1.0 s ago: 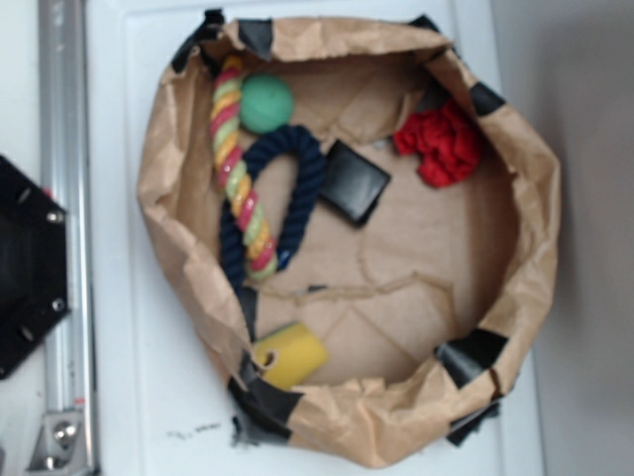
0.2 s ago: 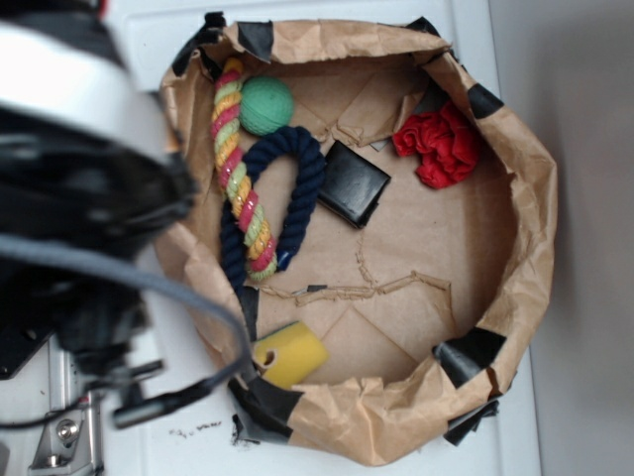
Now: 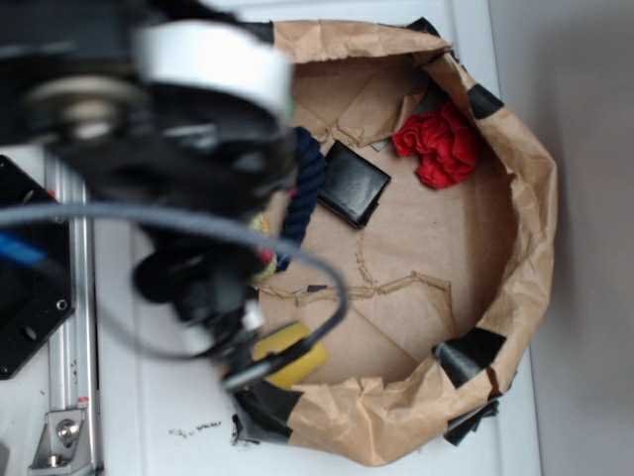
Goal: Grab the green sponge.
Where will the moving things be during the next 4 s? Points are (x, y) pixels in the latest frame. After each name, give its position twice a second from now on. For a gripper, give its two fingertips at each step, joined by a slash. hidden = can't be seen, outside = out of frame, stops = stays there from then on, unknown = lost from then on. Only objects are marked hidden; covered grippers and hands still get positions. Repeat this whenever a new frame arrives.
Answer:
multicolored twisted rope: (238, 171) (239, 171) (241, 171) (247, 168) (245, 167) (245, 167) (245, 167) (267, 162) (266, 162)
black robot gripper: (230, 198)/(203, 288) (268, 231)/(246, 310) (307, 263)/(289, 332) (297, 279)/(278, 343) (287, 273)/(263, 337) (312, 223)/(285, 300) (322, 223)/(297, 297) (335, 291)/(301, 345) (327, 307)/(292, 357)

